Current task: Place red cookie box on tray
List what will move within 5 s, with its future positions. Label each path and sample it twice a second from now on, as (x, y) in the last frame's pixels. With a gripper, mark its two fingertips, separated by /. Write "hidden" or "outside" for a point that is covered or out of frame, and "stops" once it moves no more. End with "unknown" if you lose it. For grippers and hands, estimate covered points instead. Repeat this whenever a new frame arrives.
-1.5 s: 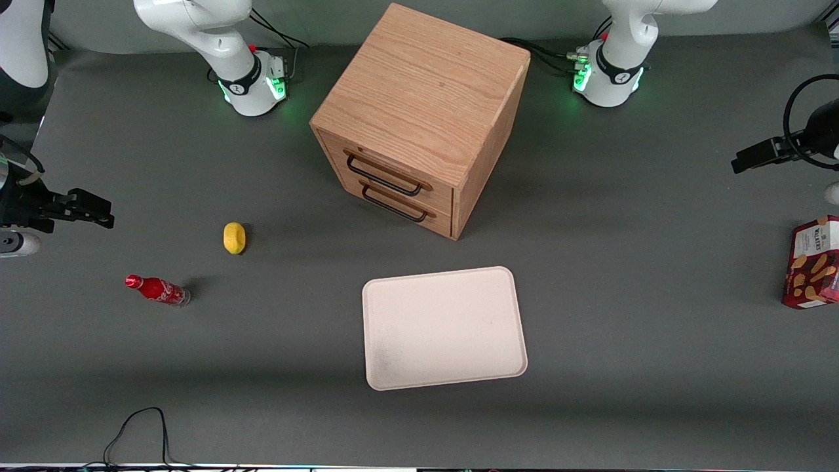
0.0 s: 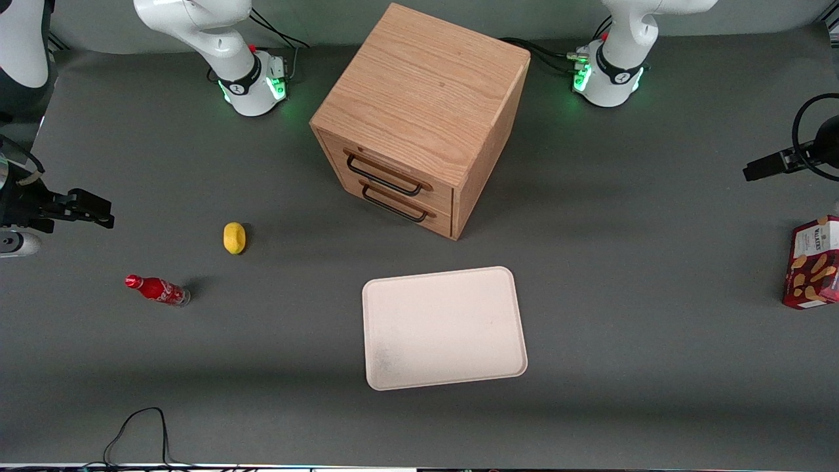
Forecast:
right gripper: (745, 176)/(749, 165) (780, 170)/(785, 160) outside outside outside (810, 246)/(818, 239) (809, 248)/(817, 240) (815, 249)/(821, 242) (823, 251)/(830, 243) (830, 252)/(836, 244) outside

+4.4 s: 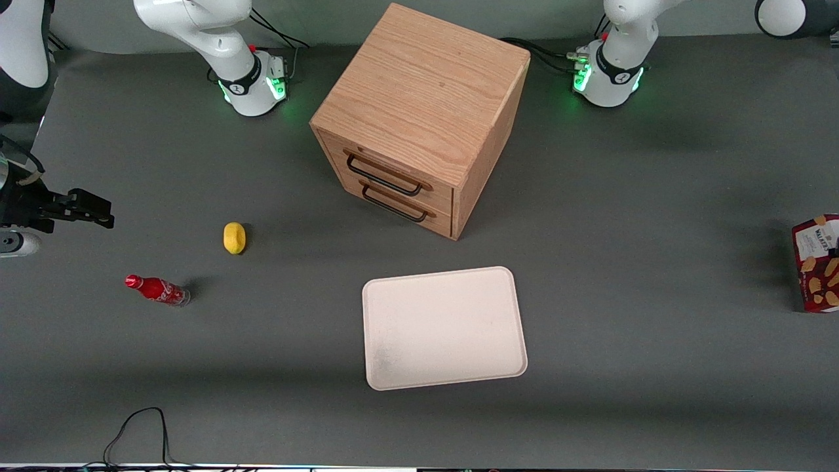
red cookie box: (823, 264) hidden hidden (734, 238) (637, 271) (541, 304) (506, 314) stops
right gripper: (830, 252)/(836, 244) outside outside (733, 223)/(737, 216) (630, 257)/(636, 252) (527, 292)/(535, 288) (488, 304)/(499, 301) (485, 304)/(497, 302) (483, 306)/(501, 302) (503, 302)/(519, 296) (533, 296)/(542, 289)

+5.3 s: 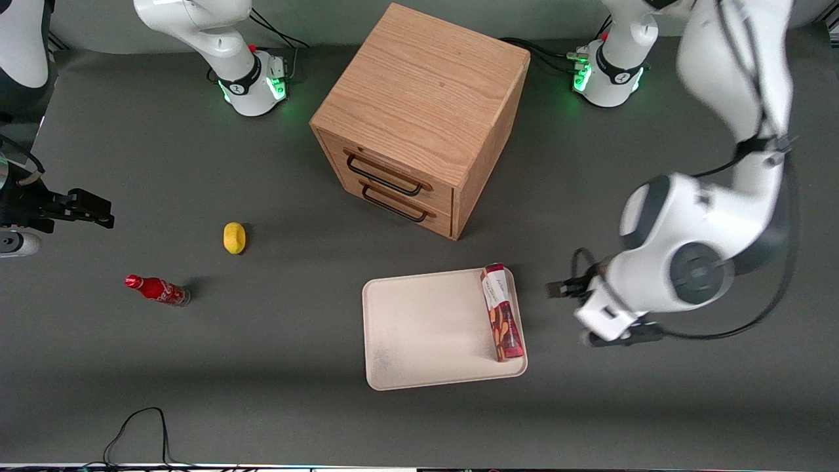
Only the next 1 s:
right gripper: (548, 292)/(554, 285) (634, 245)/(638, 235) (704, 206)/(707, 194)

